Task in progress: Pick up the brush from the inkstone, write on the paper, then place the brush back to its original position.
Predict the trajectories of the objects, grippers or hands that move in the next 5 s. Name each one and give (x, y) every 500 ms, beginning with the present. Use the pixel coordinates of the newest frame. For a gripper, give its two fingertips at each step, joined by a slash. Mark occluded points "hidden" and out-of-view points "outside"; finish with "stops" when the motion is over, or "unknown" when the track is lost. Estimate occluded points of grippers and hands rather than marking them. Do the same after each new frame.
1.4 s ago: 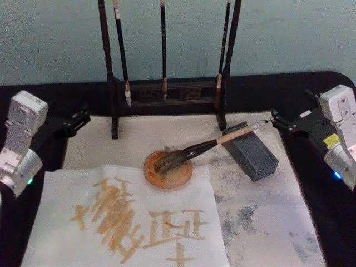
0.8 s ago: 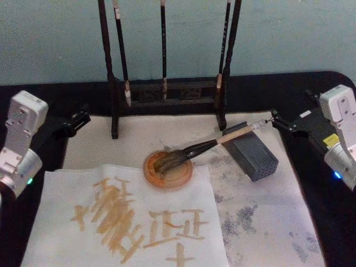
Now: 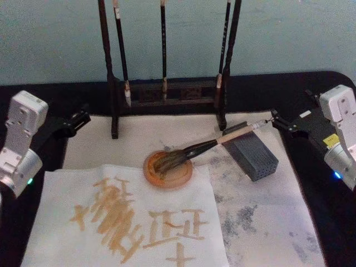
robot's right gripper: (274, 113)/(306, 95) (277, 117)/(309, 100) (275, 127)/(306, 112) (272, 133)/(298, 125) (276, 132)/(295, 135) (275, 123)/(289, 133) (267, 123)/(278, 136) (263, 123)/(273, 137) (259, 123)/(269, 137) (256, 123)/(265, 137) (255, 122)/(263, 137)

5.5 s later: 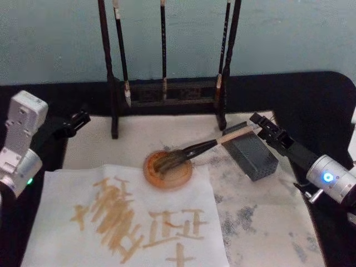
large calligraphy brush with wooden handle: (205, 146) (205, 146) (205, 146) (205, 146) (205, 146) (205, 146) (205, 146) (204, 144) (203, 142) (202, 140) (196, 137)
robot's right gripper: (255, 120)/(262, 135) (255, 118)/(262, 134) (256, 118)/(262, 134) (256, 120)/(260, 132) (258, 124)/(260, 129) (258, 125)/(260, 128) (258, 125)/(260, 128) (259, 123)/(261, 126) (260, 117)/(262, 120) (253, 109)/(255, 110) (244, 102)/(246, 103)

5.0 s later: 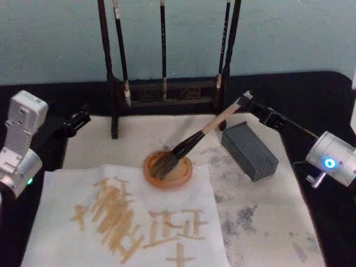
large calligraphy brush with wooden handle: (196, 137) (188, 133) (175, 142) (162, 159) (161, 174) (179, 172) (199, 164) (187, 172) (176, 179) (170, 184) (177, 178)
robot's right gripper: (244, 102)/(246, 103) (236, 93)/(239, 93) (218, 100)/(221, 98) (195, 119)/(199, 115) (192, 133)/(195, 129) (214, 133)/(218, 129) (234, 128)/(238, 124) (230, 121)/(233, 117) (203, 140)/(206, 135) (196, 151)/(200, 145) (203, 146)/(207, 140)

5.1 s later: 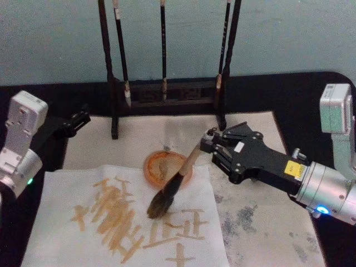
large calligraphy brush with wooden handle: (179, 177) (179, 176) (166, 182) (159, 188) (161, 198) (161, 206) (167, 200) (175, 187) (176, 173) (175, 157) (188, 123)
robot's right gripper: (205, 144)/(209, 138) (206, 143)/(210, 138) (198, 146)/(201, 140) (192, 151)/(195, 144) (188, 162)/(192, 156) (185, 172)/(188, 166) (205, 160)/(208, 155) (213, 145)/(216, 140) (214, 137)/(218, 133) (215, 116)/(218, 113) (230, 83)/(233, 82)

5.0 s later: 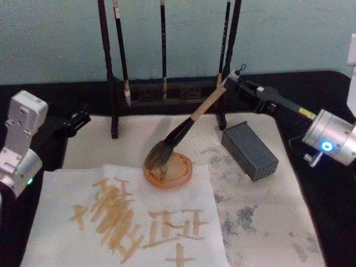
large calligraphy brush with wooden handle: (188, 123) (197, 123) (199, 131) (199, 134) (200, 135) (201, 135) (202, 135) (204, 136) stops
robot's right gripper: (230, 83)/(233, 82) (240, 86)/(243, 86) (243, 99)/(246, 100) (245, 103)/(248, 104) (248, 105)/(251, 107) (250, 106)/(253, 107) (252, 106)/(255, 107) (255, 108)/(258, 109) (257, 112)/(259, 114) stops

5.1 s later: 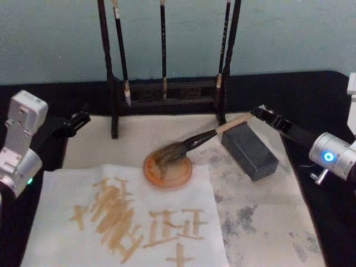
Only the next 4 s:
robot's right gripper: (256, 113)/(260, 116) (252, 108)/(266, 116) (250, 106)/(269, 113) (250, 104)/(271, 108) (258, 106)/(280, 109) (264, 106)/(288, 107) (249, 115)/(279, 102) (229, 129)/(260, 105) (224, 135)/(254, 109)

